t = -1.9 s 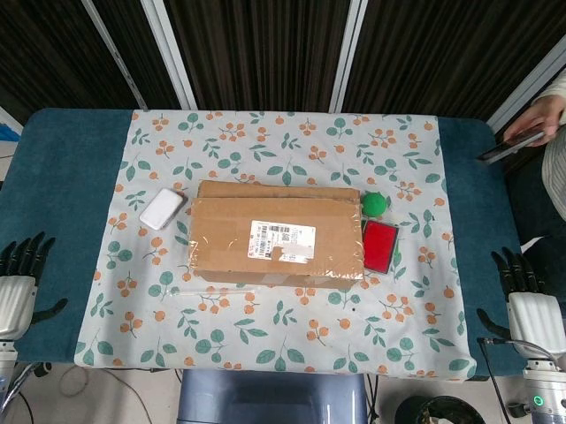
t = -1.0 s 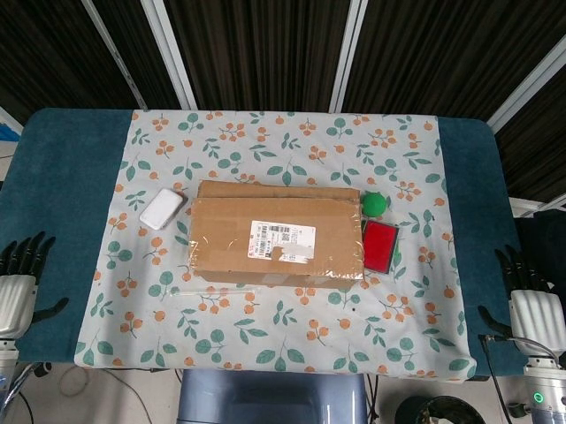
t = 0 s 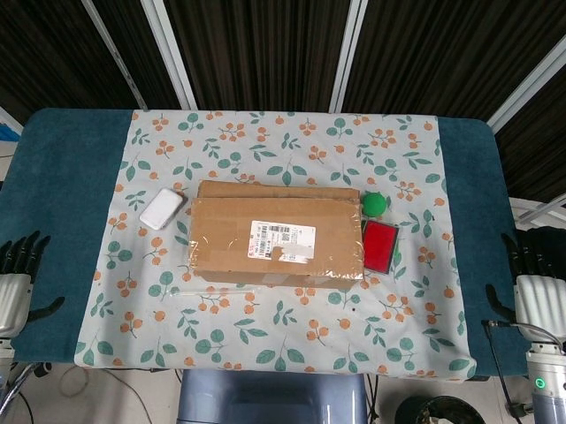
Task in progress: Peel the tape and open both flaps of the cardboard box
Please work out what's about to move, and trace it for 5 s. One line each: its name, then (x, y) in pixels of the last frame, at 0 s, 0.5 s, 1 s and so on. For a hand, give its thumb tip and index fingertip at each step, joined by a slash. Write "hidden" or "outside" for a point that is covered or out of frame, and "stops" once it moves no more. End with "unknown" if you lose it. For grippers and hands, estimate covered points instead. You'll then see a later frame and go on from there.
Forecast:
right robot hand: (488, 285)/(502, 234) (446, 207)/(431, 169) (368, 192)/(351, 169) (328, 194)/(314, 180) (321, 203)/(307, 191) (306, 205)/(293, 195) (292, 208)/(277, 199) (288, 216)/(272, 208) (295, 233)/(279, 224) (291, 249)/(277, 241) (284, 267)/(271, 260)

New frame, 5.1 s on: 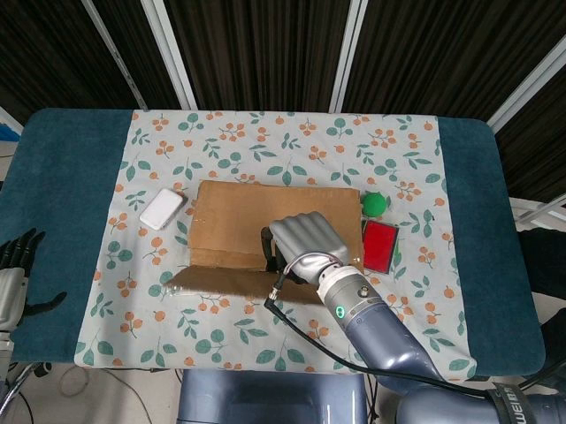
brown cardboard box: (276, 242) (276, 245) (276, 245) (276, 245) (276, 245) (276, 244) (277, 243) (277, 238) (280, 216) (278, 234) (277, 240)
left robot hand: (65, 293)/(44, 232) (65, 293)/(44, 233) (67, 294)/(51, 232) (102, 281)/(101, 218) (175, 255)/(187, 190) (222, 255)/(242, 194) (225, 241)/(252, 179) (236, 190)/(261, 135) (236, 136)/(255, 90) (239, 140)/(261, 93) (215, 178)/(242, 125)
right robot hand: (283, 271)/(270, 264) (296, 261)/(280, 245) (375, 222)/(366, 165) (470, 262)/(488, 195) (479, 282)/(508, 224) (481, 281)/(514, 225) (480, 281)/(514, 225) (482, 280)/(516, 225) (484, 280)/(519, 225) (484, 281)/(519, 227) (480, 282)/(515, 227)

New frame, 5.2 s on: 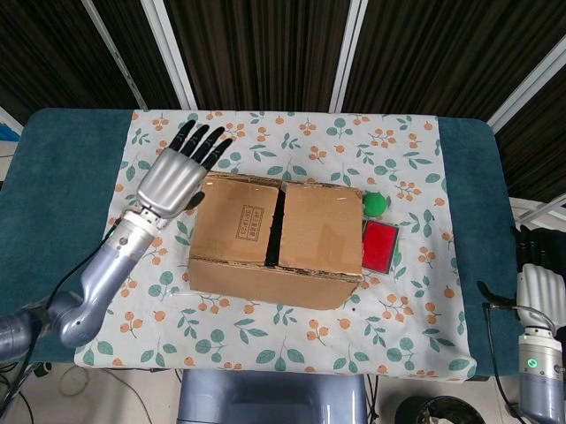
left robot hand: (203, 194)/(232, 140) (127, 238)/(135, 181) (79, 267)/(67, 209) (80, 271)/(67, 215) (78, 269)/(65, 213) stops
right robot hand: (478, 283)/(513, 227) (480, 281)/(514, 225) (463, 259)/(481, 203) (375, 207)/(356, 186) (293, 212)/(278, 201) (278, 225)/(272, 215) (281, 228)/(277, 218) (287, 225)/(284, 215) (296, 219)/(293, 207) (312, 213)/(310, 197) (333, 208)/(330, 190)

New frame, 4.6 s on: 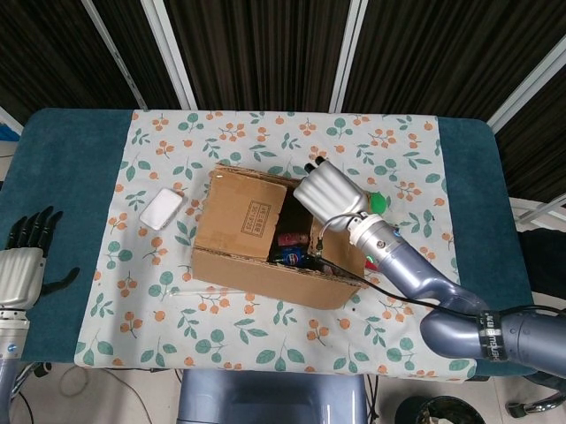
brown cardboard box: (283, 236) (284, 234) (284, 230) (285, 227) (287, 227) (297, 229) (310, 230) (299, 229) stops
left robot hand: (77, 269)/(62, 212) (77, 269)/(62, 212) (78, 270)/(62, 212) (79, 270)/(63, 213) (79, 270)/(63, 213) (79, 270)/(63, 213) (80, 270)/(65, 213) (88, 266)/(79, 209) (116, 246)/(124, 193) (195, 224)/(222, 192) (260, 230)/(288, 209)
right robot hand: (317, 212)/(314, 195) (338, 206)/(334, 189) (354, 204)/(350, 184) (360, 202)/(356, 181) (371, 199)/(366, 178) (401, 203)/(395, 181) (437, 215)/(426, 187) (463, 229)/(454, 187) (479, 271)/(495, 213) (475, 278)/(495, 222) (474, 277)/(496, 223)

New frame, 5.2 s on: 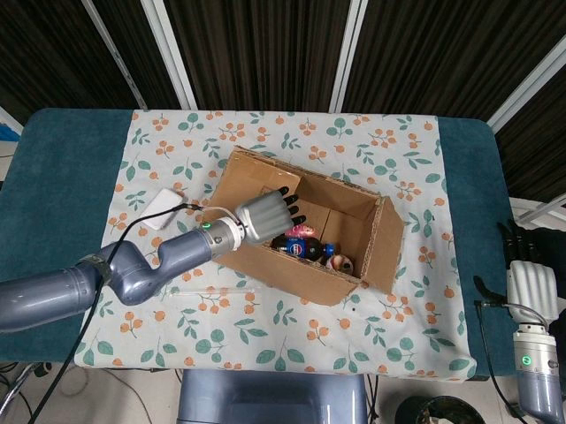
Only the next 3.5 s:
brown cardboard box: (299, 229) (298, 229) (296, 229) (295, 228) (294, 229) (278, 219) (286, 225) (289, 227)
left robot hand: (279, 237)/(305, 218) (283, 240)/(293, 232) (281, 231)/(293, 222) (264, 217)/(276, 201) (229, 210)/(242, 192) (172, 201)/(184, 181) (134, 200)/(154, 167) (94, 243)/(99, 189)
right robot hand: (476, 277)/(499, 223) (477, 276)/(501, 223) (477, 276)/(499, 223) (476, 276)/(498, 224) (473, 276)/(495, 225) (472, 277)/(494, 226) (471, 279)/(492, 227) (467, 287)/(483, 232)

